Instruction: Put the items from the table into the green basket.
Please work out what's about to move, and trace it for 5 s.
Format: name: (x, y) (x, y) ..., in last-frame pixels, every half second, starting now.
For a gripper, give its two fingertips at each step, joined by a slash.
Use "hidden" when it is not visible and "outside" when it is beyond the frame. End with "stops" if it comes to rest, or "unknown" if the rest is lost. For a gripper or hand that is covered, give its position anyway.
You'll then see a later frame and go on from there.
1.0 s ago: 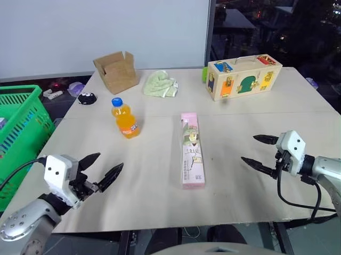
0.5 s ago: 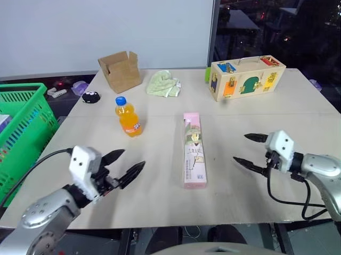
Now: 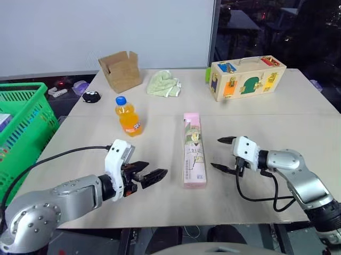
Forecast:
long pink carton: (194, 151) (193, 151) (191, 151) (183, 152) (182, 152) (186, 151) (182, 152) (172, 154) (163, 154) (109, 138) (56, 122)
orange soda bottle: (128, 118) (125, 119) (120, 122) (108, 126) (104, 127) (105, 126) (104, 126) (102, 128) (104, 127) (126, 120) (147, 113)
left gripper: (149, 163)/(168, 171) (172, 150)/(187, 159) (189, 138)/(203, 148) (177, 138)/(192, 145) (174, 138)/(189, 142) (178, 139)/(194, 142) (176, 141)/(192, 144) (168, 147)/(181, 151) (159, 151)/(172, 156) (104, 131)/(117, 132) (48, 112)/(62, 109)
right gripper: (217, 140)/(210, 163) (226, 144)/(218, 167) (235, 148)/(226, 172) (238, 146)/(230, 174) (246, 135)/(238, 162) (254, 120)/(248, 144) (257, 111)/(253, 135) (251, 116)/(249, 140) (246, 121)/(245, 146) (215, 118)/(213, 147) (184, 116)/(182, 148)

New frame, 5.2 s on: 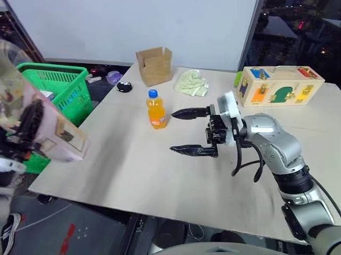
long pink carton: (35, 116) (48, 113) (55, 114) (40, 120) hidden hidden hidden hidden hidden (36, 114) (51, 106)
orange soda bottle: (156, 110) (174, 109) (177, 108) (153, 109) (126, 117) (131, 115) (124, 117) (95, 106) (34, 104) (1, 129) hidden
left gripper: (26, 104)/(39, 99) outside outside outside outside (93, 116)/(113, 124) (107, 117)/(126, 122) (92, 104)/(112, 106) (58, 83)/(78, 85) outside outside
right gripper: (171, 115)/(169, 148) (151, 93)/(143, 126) (138, 78)/(124, 110) (138, 77)/(123, 110) (146, 84)/(132, 117) (173, 99)/(163, 126) (179, 104)/(170, 130) (174, 104)/(165, 131) (149, 102)/(141, 133) (123, 105)/(117, 140) (122, 91)/(106, 121)

